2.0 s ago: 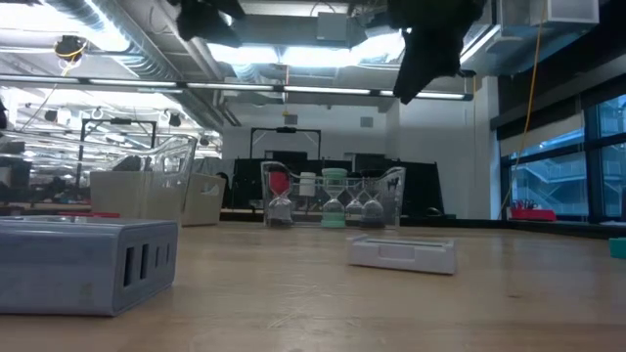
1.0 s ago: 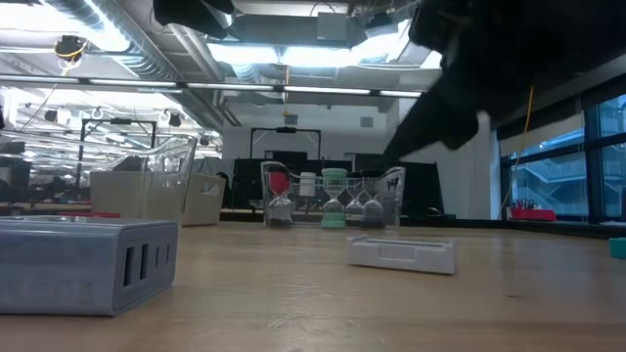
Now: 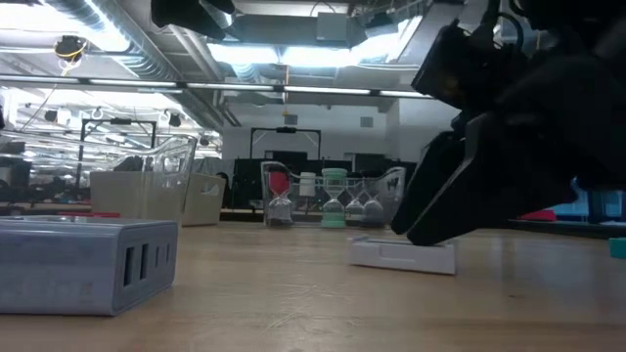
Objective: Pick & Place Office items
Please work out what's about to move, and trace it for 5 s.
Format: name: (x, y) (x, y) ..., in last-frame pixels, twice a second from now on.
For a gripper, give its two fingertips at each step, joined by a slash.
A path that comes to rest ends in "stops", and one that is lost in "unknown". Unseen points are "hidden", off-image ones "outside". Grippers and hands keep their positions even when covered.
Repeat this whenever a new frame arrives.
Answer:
white digital timer: (403, 254) (407, 256) (407, 256) (406, 255) (391, 208) (359, 82) (350, 30) (346, 23) (340, 20) (332, 24) (268, 95)
robot's left gripper: (224, 39)/(233, 15) (224, 39)/(233, 15) (223, 40)/(232, 16) (222, 41)/(231, 17) (221, 42)/(233, 16) (278, 27)/outside (316, 47)/(337, 10) (330, 36)/outside (336, 23)/(340, 12) (336, 21)/(340, 11) (261, 93)/(265, 86)
robot's right gripper: (409, 240)/(392, 229) (400, 219)/(388, 225) (407, 260)/(395, 256) (415, 278)/(396, 263) (407, 224)/(399, 223) (355, 57)/(360, 61) (356, 55)/(362, 50) (350, 37)/(356, 32) (351, 37)/(357, 31) (366, 2)/(366, 28) (566, 98)/(539, 142)

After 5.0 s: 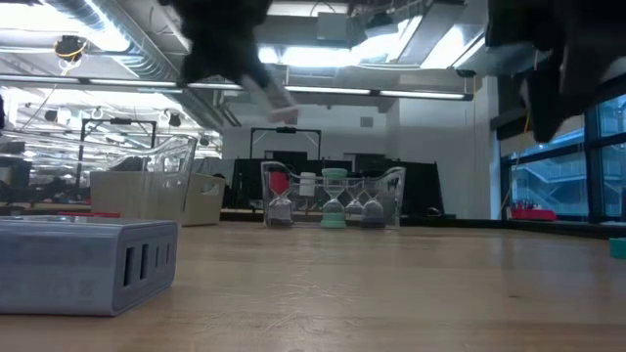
white digital timer: (268, 95) (111, 96) (44, 145) (3, 180) (5, 198) stops
teal digital timer: (620, 247) (620, 247) (620, 247) (620, 247) (620, 247) (614, 242) (584, 217) (553, 191) (451, 89) (386, 21) (373, 20)
robot's left gripper: (261, 93)/(265, 86) (112, 88)/(116, 83) (30, 130)/(33, 130) outside (13, 166)/(17, 168) (58, 136)/(67, 132) (180, 49)/(192, 31) (213, 40)/(225, 21) (245, 58)/(256, 44) (304, 16)/outside (350, 18)/outside
robot's right gripper: (566, 98)/(539, 142) outside/(615, 178) outside outside outside outside outside/(624, 251) outside/(603, 240) (398, 54)/(397, 55) (378, 18)/(379, 6) (367, 19)/(369, 7)

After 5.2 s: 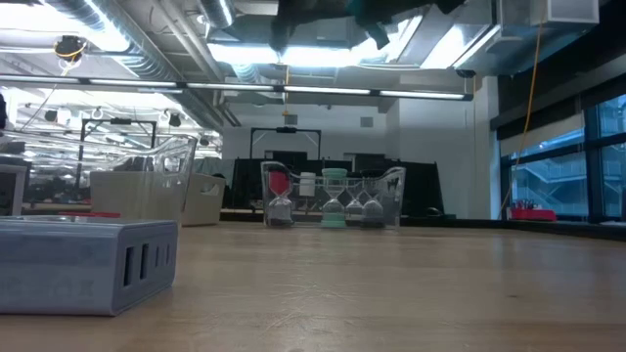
teal digital timer: (367, 22) (363, 24) (365, 24) (359, 35) (301, 46) (165, 62) (83, 101) (68, 132) (60, 162) (52, 191) (45, 215)
robot's left gripper: (357, 12)/outside (353, 22)/(360, 1) (354, 17)/(358, 7) (352, 24)/(356, 14) (329, 45)/(332, 35) (169, 53)/(172, 45) (82, 88)/(85, 86) (69, 118)/(71, 118) (61, 160)/(63, 161) (65, 156)/(66, 156) (147, 91)/(150, 74)
robot's right gripper: (360, 22)/(361, 11) (356, 24)/(358, 14) (355, 25)/(357, 13) (355, 16)/(357, 14) outside/(428, 5) outside/(447, 12) outside/(450, 14) outside/(453, 15) outside/(447, 15) stops

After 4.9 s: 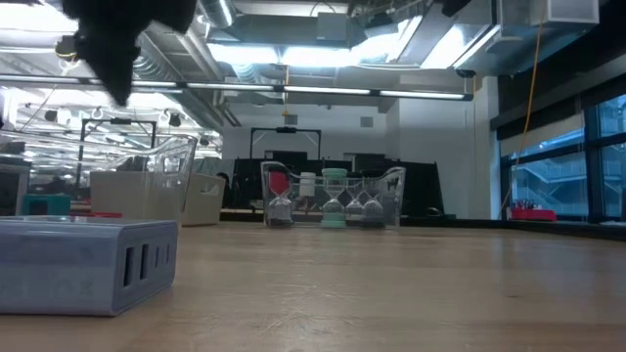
white digital timer: (7, 198) (7, 198) (7, 198) (7, 198) (7, 198) hidden (7, 198) (7, 198) (7, 198) (15, 180) (64, 183)
teal digital timer: (45, 215) (45, 215) (45, 215) (45, 215) (45, 215) hidden (45, 215) (45, 215) (45, 215) (69, 198) (139, 195)
gray USB charger: (82, 265) (82, 265) (82, 265) (95, 261) (121, 257) (168, 253) (226, 141) (243, 60) (207, 98) (173, 162) hidden
clear plastic bin: (92, 185) (92, 185) (92, 185) (92, 185) (92, 185) (92, 185) (92, 185) (92, 185) (92, 185) (97, 164) (112, 138)
flat red timer: (91, 221) (91, 221) (91, 221) (91, 221) (91, 221) (91, 221) (91, 221) (91, 221) (91, 221) (105, 211) (138, 211)
robot's left gripper: (119, 110)/(123, 100) (204, 26)/outside (179, 189)/(80, 145) (158, 222)/(32, 233) (170, 227)/(80, 248) (176, 267)/(99, 298) (216, 198)/(163, 209) (245, 67)/(246, 56) (188, 104)/(200, 111) (141, 162)/(156, 173) (148, 179)/(164, 188)

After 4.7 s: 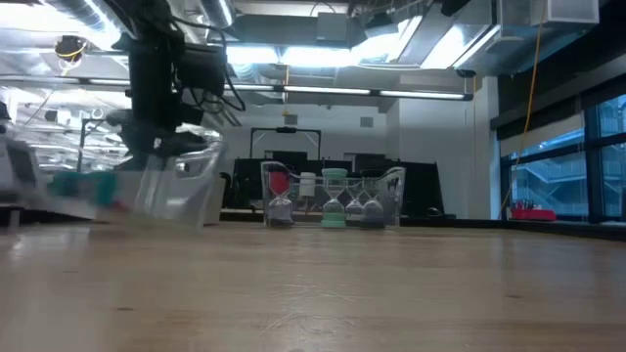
white digital timer: (20, 168) (93, 194) (144, 220) stops
teal digital timer: (84, 188) (176, 200) (209, 224) stops
clear plastic bin: (101, 152) (119, 129) (130, 166) stops
flat red timer: (113, 205) (154, 215) (160, 224) stops
robot's left gripper: (146, 176)/(162, 186) (149, 178)/(164, 187) (154, 155)/(171, 159) (139, 169)/(159, 175) (127, 184)/(147, 191) (127, 184)/(153, 192) (161, 141)/(183, 143) (160, 87)/(177, 60) (20, 40)/outside outside outside
robot's right gripper: outside/(446, 14) outside/(446, 14) outside/(446, 14) outside/(446, 14) outside/(446, 14) outside/(446, 14) outside/(447, 15) outside/(447, 15) outside/(443, 14) outside/(425, 20) outside/(421, 18)

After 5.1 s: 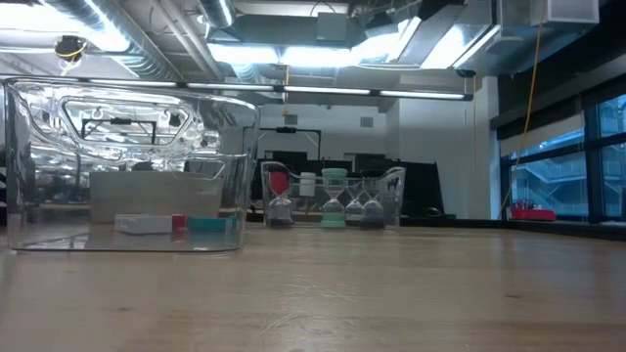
red charger block: hidden hidden hidden (133, 8) (208, 39) (186, 95) (165, 152) hidden hidden hidden hidden
robot's left gripper: outside outside outside outside (229, 51)/(239, 48) (196, 112)/(207, 114) (159, 149)/(170, 152) (152, 175)/(164, 178) (151, 176)/(163, 179) (155, 172)/(173, 176) (198, 138)/(214, 136)
robot's right gripper: outside/(421, 18) outside/(421, 18) outside/(421, 18) outside/(421, 18) outside/(421, 18) outside/(422, 18) outside/(422, 19) outside/(422, 19) outside/(422, 19) outside/(422, 19) outside/(443, 13)

